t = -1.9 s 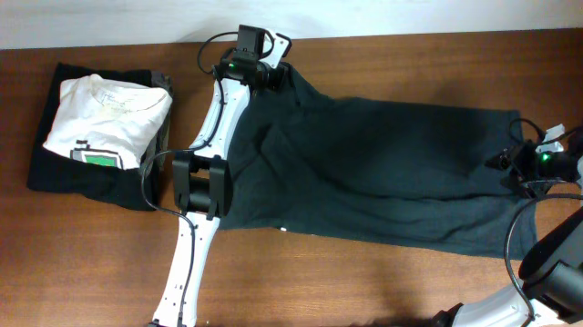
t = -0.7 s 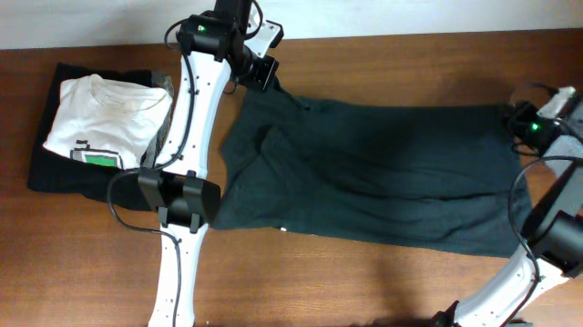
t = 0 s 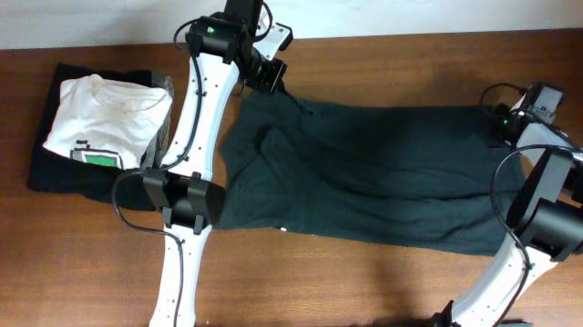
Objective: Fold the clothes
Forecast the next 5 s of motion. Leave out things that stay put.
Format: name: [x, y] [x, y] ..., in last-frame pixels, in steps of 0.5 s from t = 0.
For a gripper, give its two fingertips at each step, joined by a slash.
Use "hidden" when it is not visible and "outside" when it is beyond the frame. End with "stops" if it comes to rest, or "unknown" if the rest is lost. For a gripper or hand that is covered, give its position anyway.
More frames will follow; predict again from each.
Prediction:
dark green T-shirt with white lettering: [364, 174] [364, 179] [365, 189] [369, 196] [373, 202] [375, 206] [374, 204] [374, 202] [374, 203] [372, 203] [357, 203]
robot's left gripper: [276, 82]/[276, 82] [268, 94]/[268, 94] [263, 111]/[263, 111] [263, 145]/[263, 145] [259, 154]/[259, 154] [244, 165]/[260, 172] [228, 151]/[249, 155] [213, 156]/[218, 157] [255, 175]/[266, 176] [249, 191]/[249, 191] [229, 185]/[229, 185]
robot's right gripper: [497, 123]/[497, 123] [524, 129]/[524, 129] [525, 154]/[525, 155] [537, 180]/[537, 180] [549, 189]/[549, 189] [546, 185]/[561, 203] [519, 154]/[533, 170] [530, 159]/[550, 178] [505, 198]/[527, 220] [515, 214]/[536, 232] [501, 196]/[514, 210]

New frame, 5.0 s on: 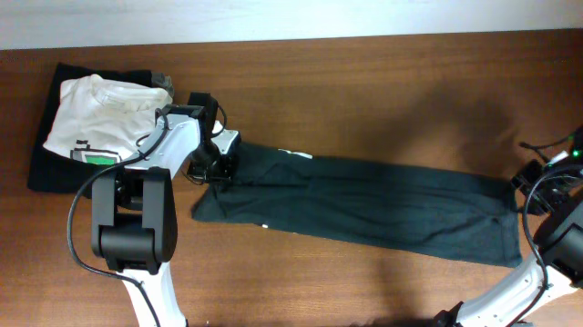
dark green T-shirt with white lettering: [357, 203] [357, 203] [356, 203] [356, 199] [359, 191] [360, 186] [353, 183] [319, 170] [314, 170] [360, 163] [328, 166]
robot's left gripper: [229, 185]/[229, 185] [229, 185]/[230, 185] [229, 184]/[230, 185] [220, 182]/[241, 183] [216, 161]/[240, 163] [220, 163]/[238, 164] [258, 167]/[258, 167] [213, 129]/[229, 131] [198, 78]/[222, 81] [188, 92]/[212, 96] [188, 92]/[212, 96]
robot's right gripper: [501, 196]/[514, 210] [516, 195]/[529, 208] [526, 218]/[526, 218] [514, 194]/[540, 216] [500, 205]/[506, 211] [509, 155]/[521, 170] [501, 151]/[516, 169] [457, 161]/[479, 169] [442, 177]/[447, 179] [489, 139]/[489, 139] [338, 144]/[339, 144]

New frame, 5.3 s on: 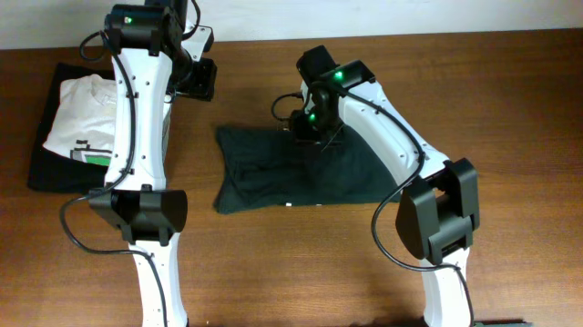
dark green T-shirt with white lettering: [310, 167] [310, 166] [310, 166] [286, 167] [278, 161] [279, 160] [279, 159] [281, 158] [285, 157] [299, 155] [299, 156]
robot's left gripper: [188, 92]/[213, 96] [190, 93]/[222, 97] [221, 171]/[250, 168] [222, 167]/[222, 167] [293, 148]/[301, 152] [211, 127]/[242, 131] [183, 131]/[214, 131] [183, 130]/[214, 130] [179, 128]/[215, 128] [178, 127]/[215, 128] [176, 125]/[219, 126]
robot's right gripper: [293, 147]/[312, 147] [333, 139]/[346, 140] [365, 147]/[381, 150] [382, 144]/[397, 148] [386, 143]/[401, 148] [315, 136]/[328, 132] [273, 137]/[280, 132] [339, 123]/[356, 118] [270, 191]/[283, 187] [334, 170]/[336, 169] [311, 173]/[331, 167]

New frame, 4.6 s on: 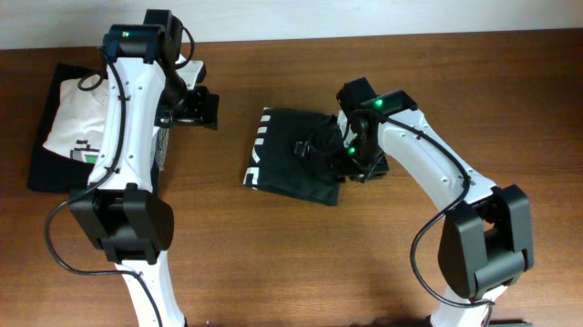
dark green T-shirt with white lettering: [299, 156] [299, 156] [309, 164] [311, 165] [342, 169] [350, 170] [350, 170] [356, 166] [363, 163] stops
robot's left gripper: [177, 127]/[216, 128] [176, 124]/[220, 125] [176, 124]/[220, 125] [176, 122]/[220, 123] [176, 121]/[220, 122] [222, 119]/[264, 124] [289, 172]/[323, 186] [290, 168]/[324, 182] [329, 184]/[335, 185] [302, 120]/[327, 122] [333, 154]/[356, 159]
robot's right gripper: [334, 179]/[354, 177] [314, 188]/[327, 184] [341, 154]/[356, 154] [301, 156]/[312, 156] [329, 151]/[329, 151] [381, 141]/[397, 145] [391, 140]/[391, 140] [409, 135]/[420, 140] [386, 184]/[386, 184] [392, 148]/[392, 148] [393, 160]/[393, 160]

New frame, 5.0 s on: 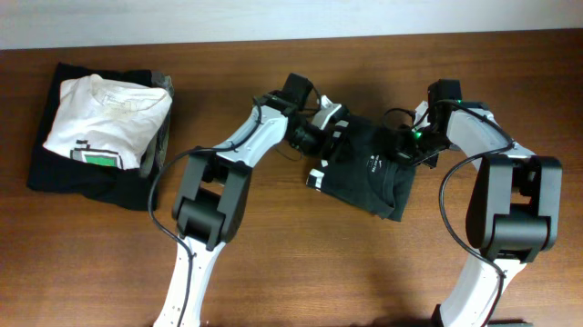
dark green T-shirt with white lettering: [363, 165] [336, 164] [190, 126] [112, 106] stops
robot's left gripper: [336, 155]/[358, 160] [327, 155]/[330, 155] [123, 69]/[125, 66] [28, 129]/[63, 104] [34, 103]/[118, 108] [16, 140]/[108, 143] [15, 141]/[108, 144] [15, 141]/[108, 144] [14, 134]/[107, 138] [107, 149]/[173, 160] [154, 206]/[204, 212]
robot's right gripper: [393, 160]/[393, 160] [415, 162]/[415, 162] [427, 142]/[428, 143] [427, 142]/[428, 143] [414, 123]/[458, 117] [417, 126]/[466, 113] [411, 207]/[461, 197] [406, 202]/[451, 197] stops

